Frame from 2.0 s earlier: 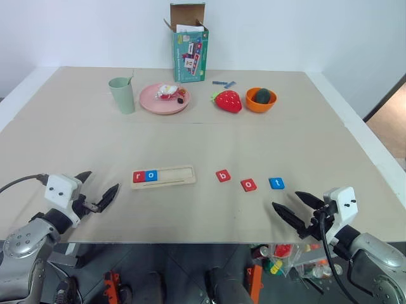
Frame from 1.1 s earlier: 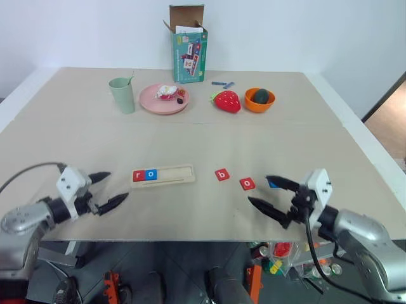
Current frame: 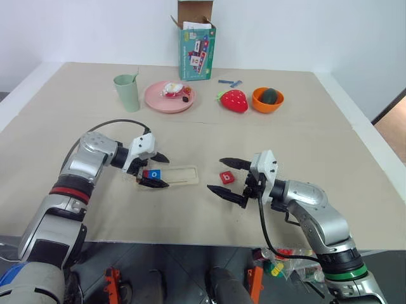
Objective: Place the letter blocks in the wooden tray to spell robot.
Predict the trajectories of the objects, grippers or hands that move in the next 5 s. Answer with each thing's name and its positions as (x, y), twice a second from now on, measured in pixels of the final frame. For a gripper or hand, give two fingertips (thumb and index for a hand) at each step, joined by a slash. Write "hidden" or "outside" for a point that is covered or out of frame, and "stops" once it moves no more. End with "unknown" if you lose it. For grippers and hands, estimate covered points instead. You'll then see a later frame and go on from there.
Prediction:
wooden tray: (167, 177) (168, 176) (176, 180) (184, 184) (193, 184) (201, 182) stops
red letter r block: (143, 175) (143, 175) (151, 177) (161, 178) (170, 178) (178, 177) stops
blue letter o block: (154, 175) (154, 175) (163, 177) (172, 180) (181, 180) (190, 177) stops
red letter b block: (227, 177) (227, 177) (227, 176) (227, 176) (229, 174) (233, 171) stops
left gripper: (169, 161)/(169, 186) (171, 164)/(172, 187) (179, 168)/(179, 191) (190, 172)/(187, 194) (198, 172)/(196, 195) (206, 170)/(204, 193) (203, 160)/(202, 184) (199, 148)/(201, 174) (180, 160)/(191, 187) (176, 167)/(192, 191) (178, 167)/(194, 191)
right gripper: (219, 160)/(207, 186) (219, 160)/(207, 185) (219, 161)/(207, 186) (220, 161)/(207, 187) (221, 161)/(207, 186) (221, 161)/(207, 186) (227, 155)/(212, 176) (235, 147)/(217, 165) (245, 154)/(226, 170) (240, 160)/(222, 174) (239, 160)/(221, 169)

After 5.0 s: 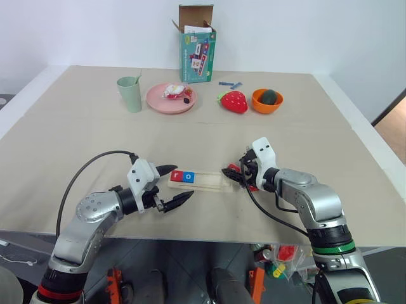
red letter b block: (233, 170) (232, 171) (232, 172) (233, 171) (238, 169) (244, 166) (248, 168) stops
left gripper: (178, 167)/(194, 191) (180, 168)/(196, 192) (182, 169)/(198, 194) (183, 170)/(199, 195) (182, 170)/(199, 195) (181, 171)/(198, 195) (183, 173)/(200, 198) (183, 173)/(200, 198) (186, 172)/(203, 198) (186, 173)/(203, 199) (183, 174)/(200, 200)
right gripper: (239, 160)/(221, 169) (238, 161)/(222, 170) (237, 161)/(223, 170) (238, 164)/(226, 172) (241, 162)/(232, 168) (244, 160)/(237, 165) (249, 164)/(242, 169) (251, 163)/(241, 166) (250, 154)/(242, 169) (248, 152)/(243, 173) (248, 155)/(244, 175)
human hand: outside outside outside outside outside outside outside outside (22, 166)/(42, 170) (34, 162)/(54, 166) (54, 157)/(75, 162)

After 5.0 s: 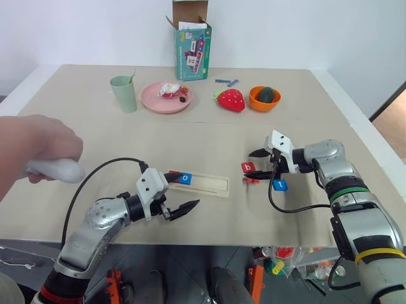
red letter b block: (248, 167) (247, 166) (232, 153) (209, 172) (198, 177) (195, 178) (194, 180) stops
left gripper: (183, 174)/(200, 200) (183, 175)/(200, 201) (166, 167)/(185, 187) (159, 169)/(180, 187) (161, 172)/(181, 191) (162, 173)/(183, 192) (164, 174)/(184, 193) (167, 176)/(186, 196) (172, 178)/(190, 200) (176, 180)/(194, 204) (178, 180)/(195, 204)
right gripper: (248, 155)/(244, 175) (247, 160)/(244, 171) (232, 148)/(230, 158) (209, 166)/(206, 178) (199, 170)/(194, 182) (195, 172)/(190, 184) (195, 167)/(190, 183) (204, 162)/(198, 184) (220, 168)/(215, 186) (235, 173)/(232, 188) (242, 175)/(239, 188)
human hand: (54, 157)/(75, 162) (51, 154)/(71, 158) outside outside outside outside outside outside outside (14, 205)/(33, 208) (3, 204)/(11, 205)

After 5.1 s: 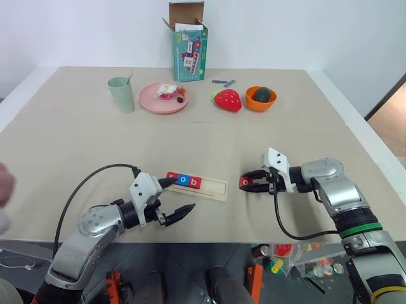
red letter o block: (246, 182) (212, 183) (209, 184) (209, 184) (208, 184) (208, 184) stops
blue letter t block: hidden hidden hidden hidden hidden hidden hidden hidden (277, 182) (275, 181) (267, 177)
left gripper: (178, 179)/(195, 203) (174, 177)/(191, 200) (171, 179)/(190, 201) (172, 179)/(191, 202) (173, 180)/(192, 203) (175, 181)/(193, 205) (176, 182)/(193, 206) (177, 182)/(194, 206) (179, 182)/(196, 207) (181, 184)/(197, 210) (180, 186)/(195, 212)
right gripper: (242, 175)/(239, 187) (208, 176)/(205, 189) (205, 177)/(202, 189) (204, 177)/(202, 189) (204, 177)/(201, 189) (203, 177)/(201, 189) (202, 177)/(199, 189) (231, 172)/(228, 189) (266, 167)/(264, 190) (274, 167)/(274, 188) (262, 171)/(262, 183)
human hand: (0, 204)/(4, 204) outside outside outside outside outside outside outside (33, 168)/(57, 181) (40, 172)/(65, 182) (44, 176)/(69, 184)

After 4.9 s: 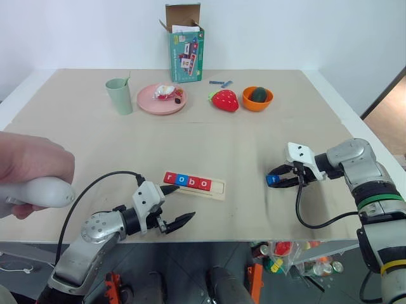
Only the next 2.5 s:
blue letter t block: (273, 180) (242, 167) (227, 173) (223, 180) (219, 186) (219, 187)
right gripper: (268, 174)/(268, 186) (240, 160)/(239, 173) (225, 167)/(222, 179) (221, 173)/(218, 185) (217, 179)/(213, 191) (221, 171)/(214, 193)

